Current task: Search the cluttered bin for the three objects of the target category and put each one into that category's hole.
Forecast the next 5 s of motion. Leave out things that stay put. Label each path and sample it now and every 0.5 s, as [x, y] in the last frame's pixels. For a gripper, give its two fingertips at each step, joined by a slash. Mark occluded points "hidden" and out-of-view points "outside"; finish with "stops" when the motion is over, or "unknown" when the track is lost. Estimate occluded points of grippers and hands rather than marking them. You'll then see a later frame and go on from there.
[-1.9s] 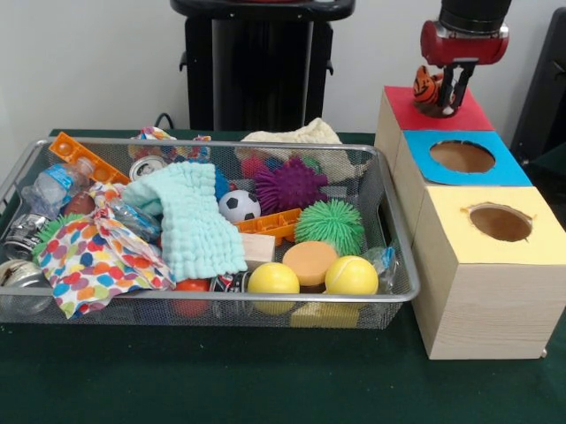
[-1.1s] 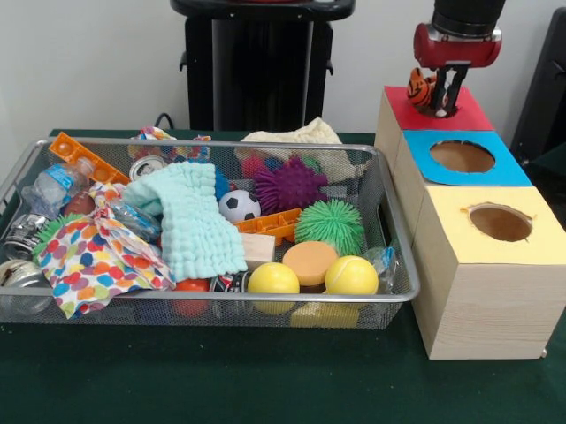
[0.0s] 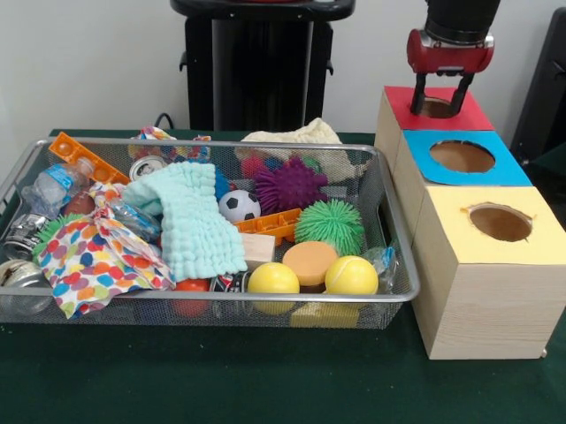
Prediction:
robot gripper: [415, 113]/[454, 113] [391, 116]/[432, 116] [366, 109]/[407, 110] [315, 121]/[355, 122] [257, 146]/[295, 147] [244, 162]/[281, 162] [261, 140]/[298, 140] [274, 116]/[312, 116] [277, 116]/[314, 111] [285, 130]/[318, 124] [293, 135]/[324, 131]

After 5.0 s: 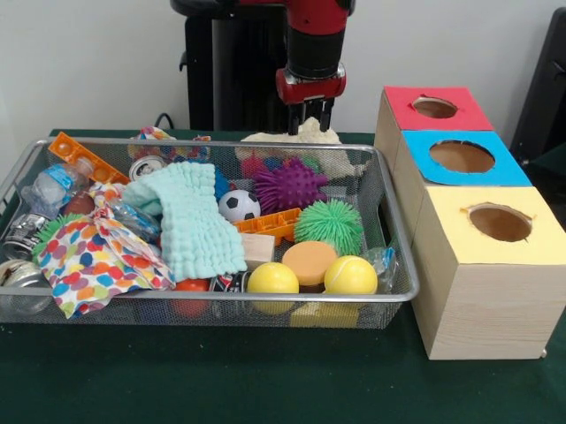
cream cloth: [302, 150] [303, 146] [306, 141] [307, 142] [304, 136] [300, 121] [305, 101] [307, 82] [311, 70] [314, 68] [318, 70]
robot gripper: [293, 135]/[324, 131] [295, 140]/[320, 136] [298, 139]/[308, 137] [295, 136]/[303, 134] [294, 104]/[303, 102] [295, 64]/[304, 62] [305, 28]/[314, 27] [313, 5]/[321, 4] outside outside outside

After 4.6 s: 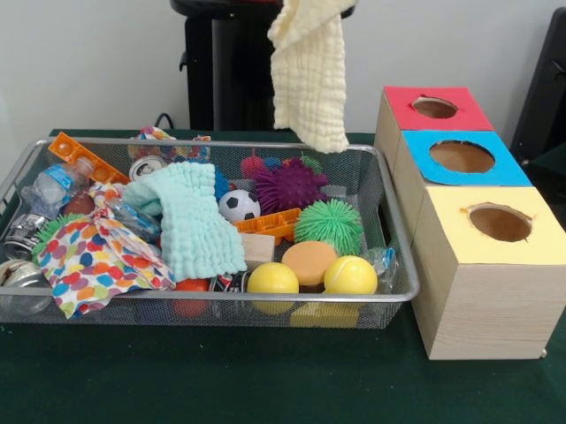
cream cloth: [310, 68] [319, 71] [330, 116] [337, 170] [336, 206] [333, 214] stops
robot gripper: outside outside [347, 48]/[360, 49] [350, 107]/[363, 107] [342, 164]/[371, 162] [322, 157]/[362, 155] [291, 120]/[332, 120] [227, 65]/[269, 67] [179, 76]/[220, 79] [173, 114]/[211, 115] [190, 136]/[225, 133]

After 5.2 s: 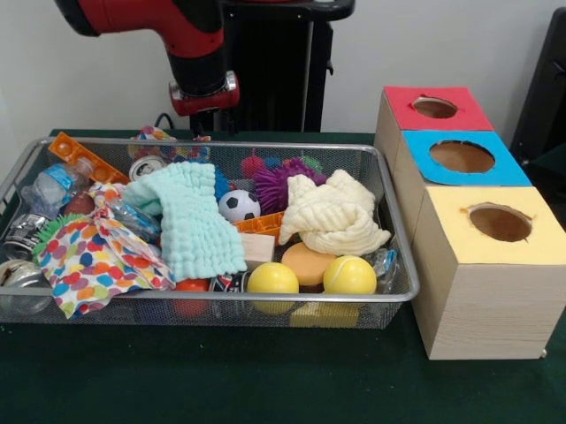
colourful polka-dot cloth: [168, 148] [168, 148] [168, 148] [149, 150] [143, 152] stops
robot gripper: [198, 139]/[233, 135] [205, 146]/[240, 141] [200, 154]/[234, 149] [181, 163]/[217, 159] [176, 163]/[204, 160] [174, 161]/[185, 159] [172, 157]/[182, 155] [170, 151]/[180, 149] [161, 133]/[172, 132] [162, 86]/[173, 86] [181, 60]/[191, 59]

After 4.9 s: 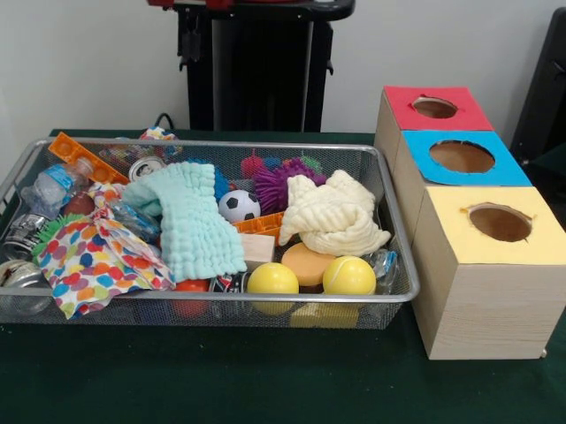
robot gripper: [186, 61]/[195, 60] [139, 51]/[150, 51] [104, 57]/[118, 57] [97, 71]/[133, 71] [93, 79]/[132, 78] [119, 87]/[157, 86] [169, 100]/[203, 93] [179, 98]/[211, 90] [174, 93]/[205, 87] [175, 96]/[206, 90] [180, 106]/[210, 100]

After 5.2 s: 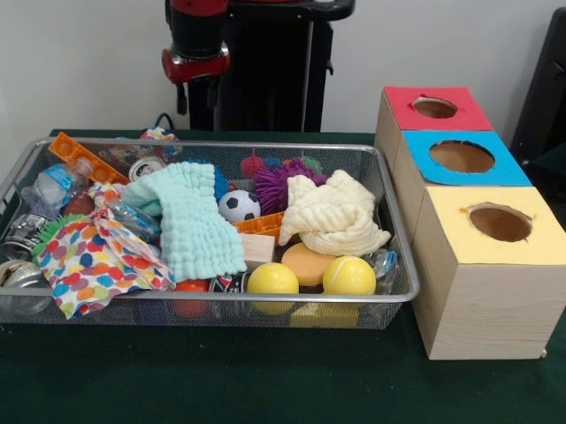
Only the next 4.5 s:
robot gripper: [182, 114]/[211, 108] [167, 114]/[197, 110] [150, 106]/[181, 103] [146, 117]/[177, 115] [144, 136]/[176, 135] [141, 141]/[174, 139] [140, 140]/[173, 138] [145, 142]/[178, 141] [151, 146]/[185, 145] [154, 151]/[188, 150]

